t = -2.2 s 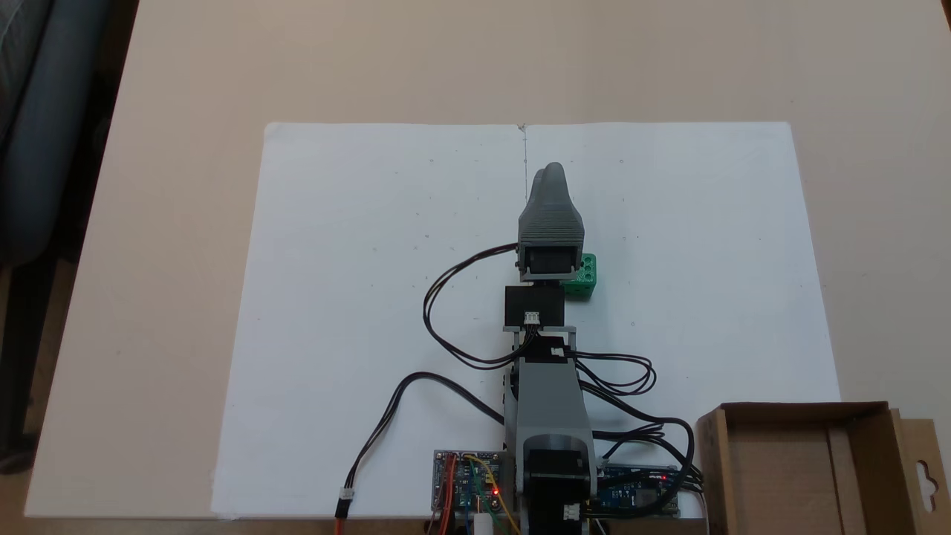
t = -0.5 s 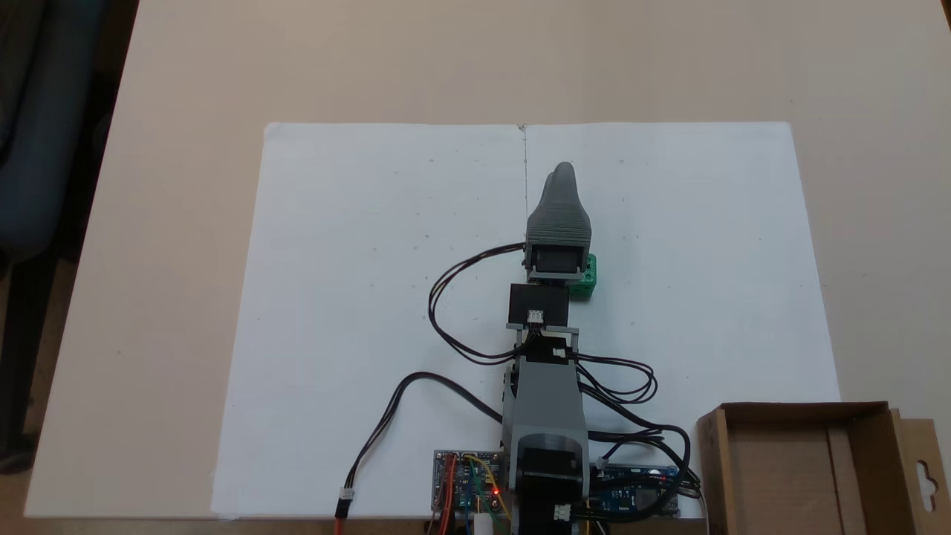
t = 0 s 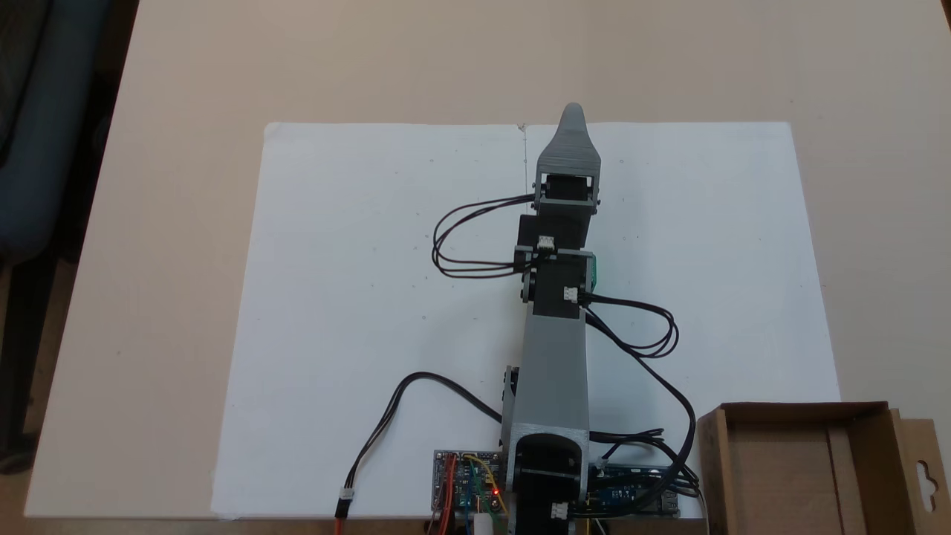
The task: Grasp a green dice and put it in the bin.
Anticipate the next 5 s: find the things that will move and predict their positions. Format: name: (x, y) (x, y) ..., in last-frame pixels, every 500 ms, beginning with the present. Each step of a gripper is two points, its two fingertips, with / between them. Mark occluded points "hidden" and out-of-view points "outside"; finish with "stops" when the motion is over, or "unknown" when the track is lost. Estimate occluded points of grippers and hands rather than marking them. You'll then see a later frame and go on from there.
gripper: (566, 85)/(558, 123) (535, 74)/(532, 131) (534, 178)/(537, 237) (572, 175)/(573, 234) (601, 164)/(598, 223) (585, 202)/(584, 254) (586, 198)/(585, 248) (583, 207)/(583, 257) (583, 208)/(582, 258) (581, 215)/(580, 263) (581, 217)/(579, 264)

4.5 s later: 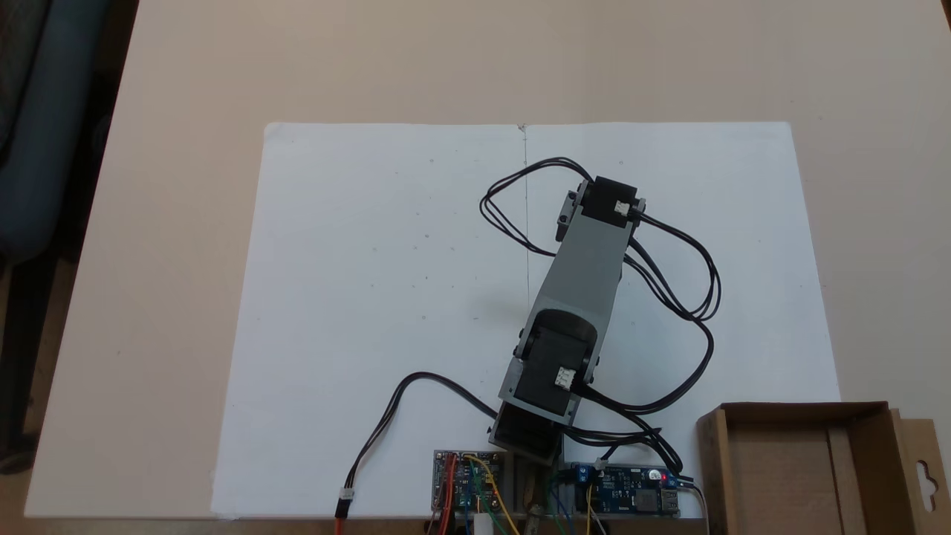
gripper: (581, 215)/(580, 263) (581, 217)/(579, 264) (579, 223)/(578, 268) (581, 227)/(579, 265) (576, 230)/(575, 267) (576, 234)/(575, 258) (602, 197)/(600, 222) (652, 170)/(644, 197) (847, 306)/(815, 323) (890, 456)/(853, 463) (901, 459)/(845, 463)

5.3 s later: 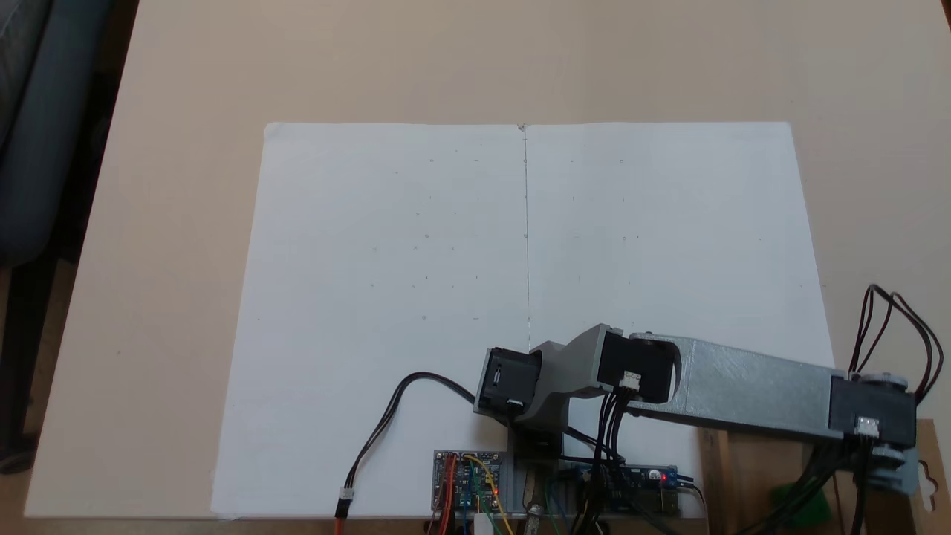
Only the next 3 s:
gripper: (950, 465)/(876, 457) (840, 107)/(779, 148) (587, 63)/(572, 120) (542, 100)/(535, 149) (536, 168)/(530, 208) (539, 175)/(533, 204) (547, 170)/(539, 178)

